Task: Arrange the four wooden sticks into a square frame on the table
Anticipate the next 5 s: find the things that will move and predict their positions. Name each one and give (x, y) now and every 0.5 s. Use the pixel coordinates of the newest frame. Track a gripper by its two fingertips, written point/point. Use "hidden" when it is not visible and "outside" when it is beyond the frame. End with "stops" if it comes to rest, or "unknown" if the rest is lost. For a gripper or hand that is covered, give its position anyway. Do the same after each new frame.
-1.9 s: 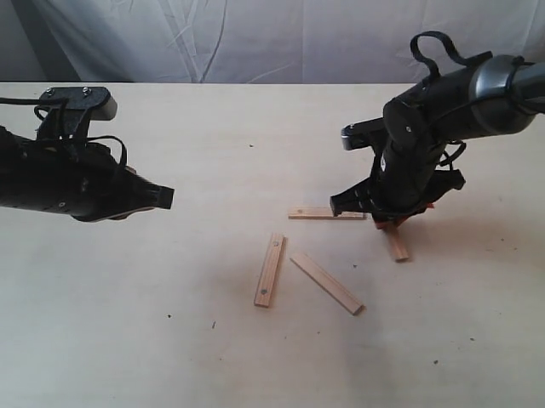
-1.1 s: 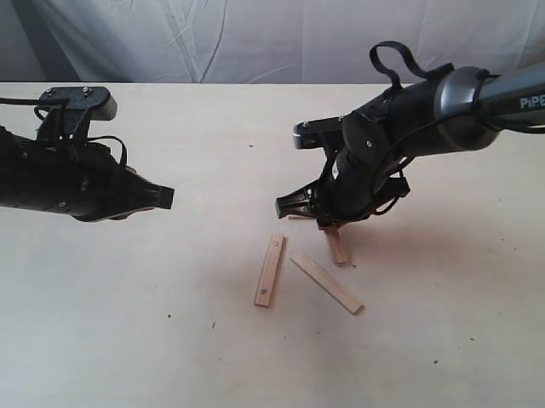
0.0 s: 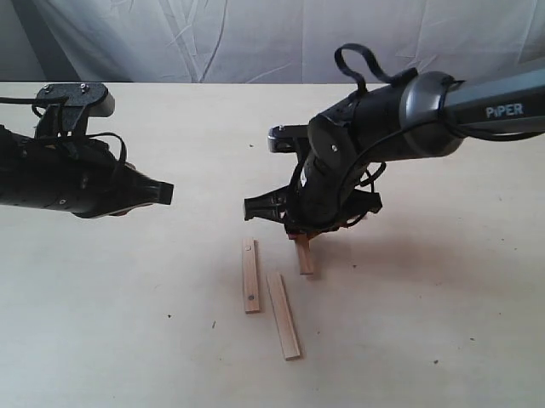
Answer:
plain wooden stick: (284, 316) (284, 316) (284, 316) (284, 316) (284, 316) (285, 315) (292, 307) (360, 224) (355, 227) (359, 208) (357, 217)
robot's left gripper: (156, 195)/(157, 195) (157, 197)/(157, 197) (157, 197)/(157, 197) (157, 197)/(157, 197) (138, 188)/(138, 188) stops
robot's right gripper: (291, 234)/(307, 232) (286, 235)/(302, 235) (295, 231)/(311, 230) (292, 233)/(322, 231) (262, 268)/(295, 256) (264, 309)/(296, 296) (280, 310)/(297, 303) (349, 223)/(365, 219) (346, 230)/(360, 226) (348, 209)/(362, 203) (346, 215)/(359, 209)

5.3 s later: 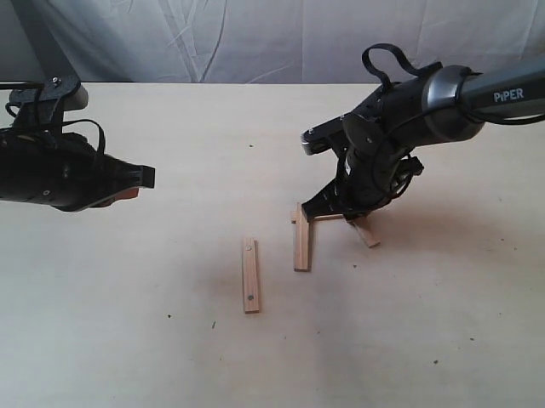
wooden stick with holes: (250, 275) (250, 275) (250, 275) (250, 275) (250, 275) (250, 275) (293, 257) (336, 238) (362, 229) (363, 232) (387, 243)
plain wooden stick: (357, 218) (364, 216) (360, 252) (357, 287) (357, 294) stops
robot's left gripper: (139, 189)/(139, 189) (139, 189)/(139, 189) (139, 189)/(139, 189) (138, 187)/(138, 187) (139, 187)/(139, 187) (117, 169)/(117, 169) stops
robot's right gripper: (347, 218)/(361, 212) (354, 215)/(368, 209) (351, 236)/(366, 230) (344, 289)/(362, 282) (282, 240)/(314, 234) (233, 280)/(264, 273) (253, 251)/(270, 248) (358, 229)/(374, 226) (353, 237)/(368, 235) (353, 237)/(368, 235) (375, 248)/(391, 243)

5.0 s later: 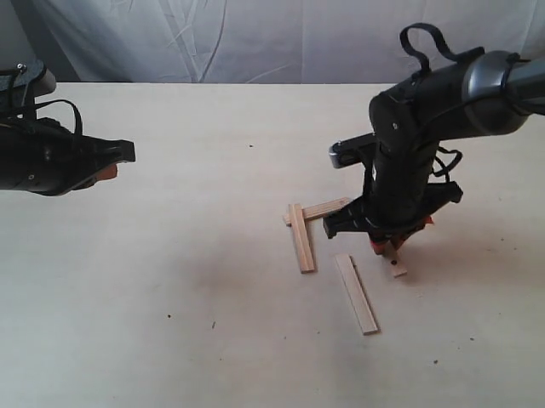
wooden stick with holes: (387, 243) (388, 257) (388, 261) (387, 262) (390, 261) (397, 260) (394, 260) (356, 217) (354, 222) (352, 226) (352, 226)
robot's right gripper: (375, 248)/(391, 243) (368, 260)/(401, 250) (359, 261)/(392, 253) (360, 267)/(393, 258) (382, 252)/(414, 240) (382, 258)/(416, 248) (384, 264)/(400, 260) (348, 222)/(363, 217) (347, 232)/(361, 227) (330, 253)/(366, 244) (333, 298)/(366, 288)

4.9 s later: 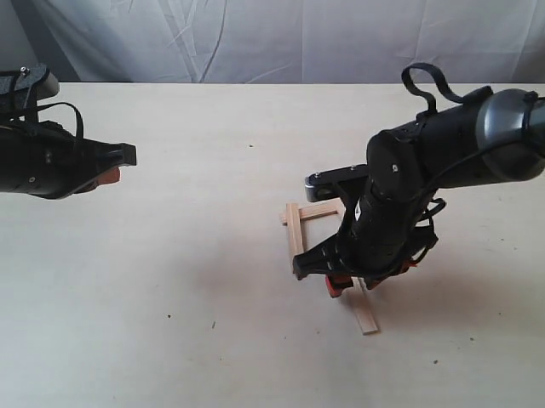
plain wooden stick: (296, 238) (296, 238) (296, 238) (294, 236) (291, 233) (289, 231) stops
plain wooden stick: (357, 294) (345, 273) (334, 252) (329, 248) (327, 248) (325, 247) stops
robot's left gripper: (120, 174)/(120, 174) (119, 172)/(119, 172) (119, 172)/(119, 172) (141, 189)/(141, 189) (141, 190)/(142, 190) (141, 190)/(142, 190) (169, 193)/(169, 193) (240, 236)/(240, 236) (267, 248)/(267, 248) (271, 252)/(272, 252) (276, 255)/(277, 255)
robot's right gripper: (330, 293)/(366, 283) (344, 282)/(359, 275) (330, 258)/(330, 242) (320, 253)/(317, 237) (332, 263)/(328, 248) (324, 262)/(321, 235) (359, 200)/(381, 181) (381, 221)/(381, 220) (367, 224)/(367, 224) (361, 229)/(361, 229) (358, 231)/(358, 231)

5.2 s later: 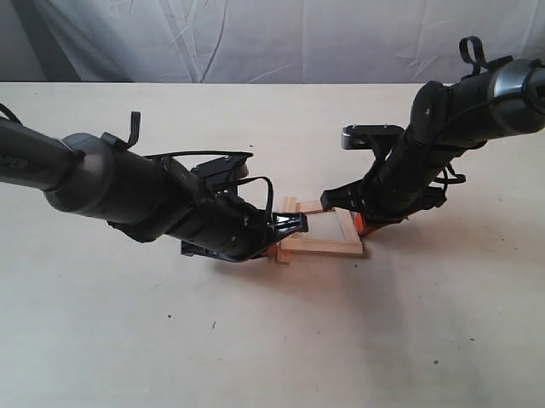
robot's left gripper: (277, 255)/(277, 255) (277, 255)/(278, 255) (277, 255)/(277, 255) (236, 199)/(236, 199) (121, 153)/(121, 153) outside outside stops
robot's right gripper: (357, 232)/(357, 232) (354, 233)/(354, 233) (352, 234)/(353, 234) (403, 202)/(404, 202) (496, 180)/(496, 180) outside outside stops

